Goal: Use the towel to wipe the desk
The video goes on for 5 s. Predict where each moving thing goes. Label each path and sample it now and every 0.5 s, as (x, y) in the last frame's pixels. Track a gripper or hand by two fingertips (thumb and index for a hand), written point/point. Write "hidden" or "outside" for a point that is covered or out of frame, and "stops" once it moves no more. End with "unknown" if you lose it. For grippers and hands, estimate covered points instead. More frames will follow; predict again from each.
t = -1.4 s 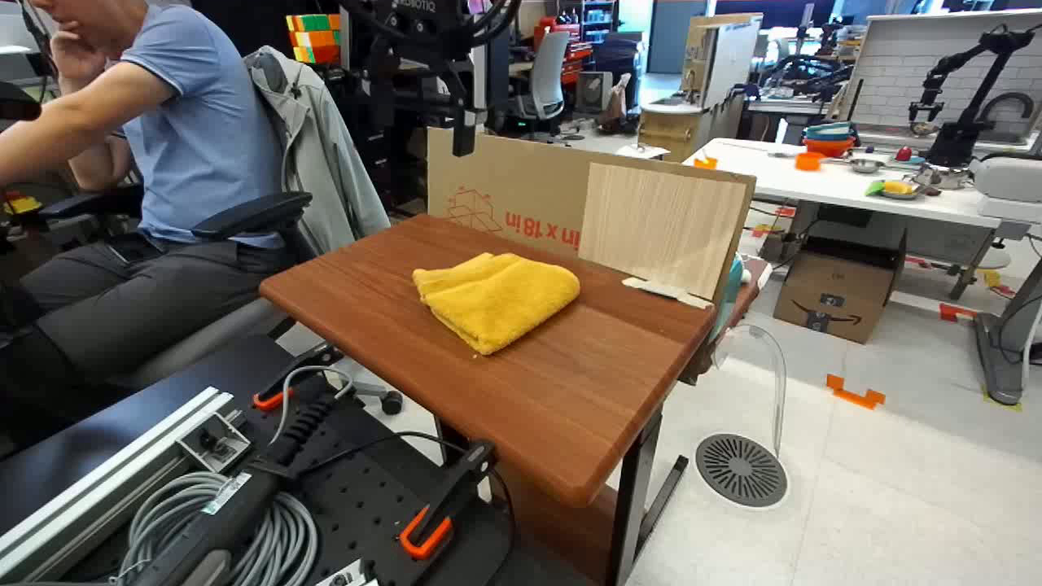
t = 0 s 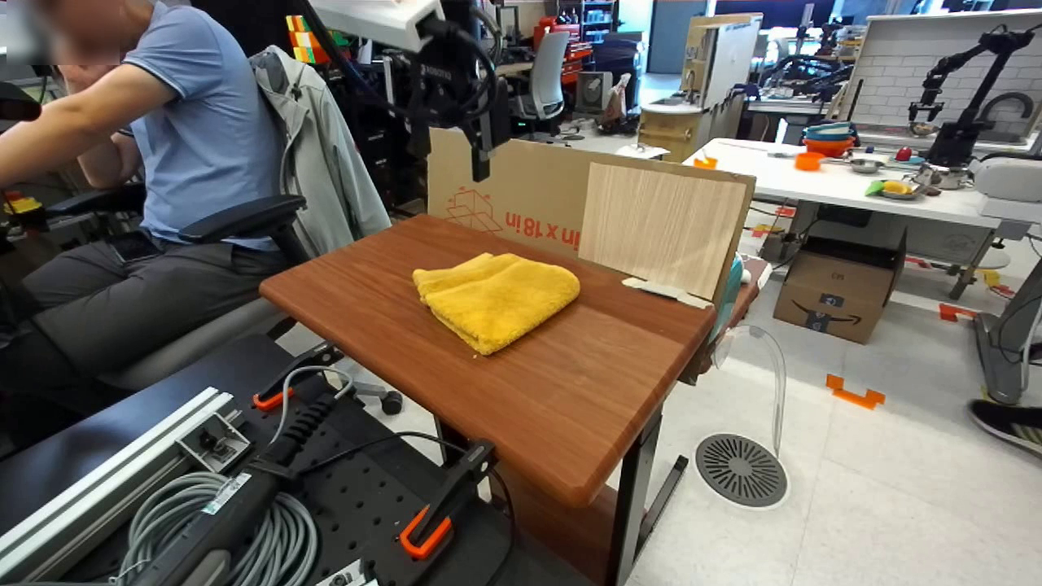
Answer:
yellow folded towel: (495, 298) (495, 298) (495, 298) (492, 297) (455, 289) (428, 283) (424, 274) (424, 261) (421, 255) stops
human hand on the left: (81, 68)/(65, 63) (86, 64)/(71, 56) (90, 59)/(77, 48) (93, 55)/(81, 41) (71, 53)/(52, 41) (54, 51)/(32, 40) (52, 50)/(29, 38) (68, 45)/(46, 32) (85, 45)/(69, 31) (94, 47)/(81, 33) (96, 47)/(83, 33)
human hand on the right: outside outside outside (863, 143)/(856, 147) (864, 143)/(857, 148) (876, 140)/(869, 144) (891, 138)/(883, 142) (896, 135)/(888, 138) (902, 132)/(894, 136) outside outside
gripper: (481, 176)/(426, 154) (501, 245)/(461, 223) (520, 288)/(488, 262) (520, 305)/(490, 278) (486, 290)/(452, 270) (449, 279)/(414, 264) (454, 288)/(423, 274) (453, 271)/(423, 261) (450, 265)/(420, 256) stops

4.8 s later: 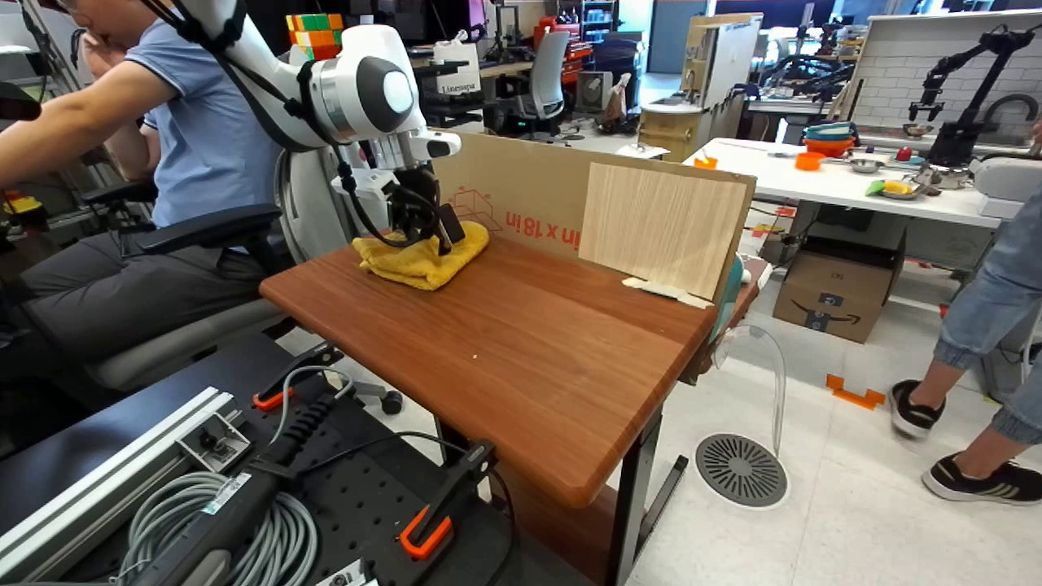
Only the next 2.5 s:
yellow folded towel: (420, 252) (420, 254) (418, 260) (426, 284) (434, 307) (440, 326)
gripper: (450, 262)/(421, 254) (449, 263)/(420, 255) (446, 257)/(417, 248) (453, 307)/(421, 290) (465, 335)/(433, 308) (484, 334)/(451, 302)

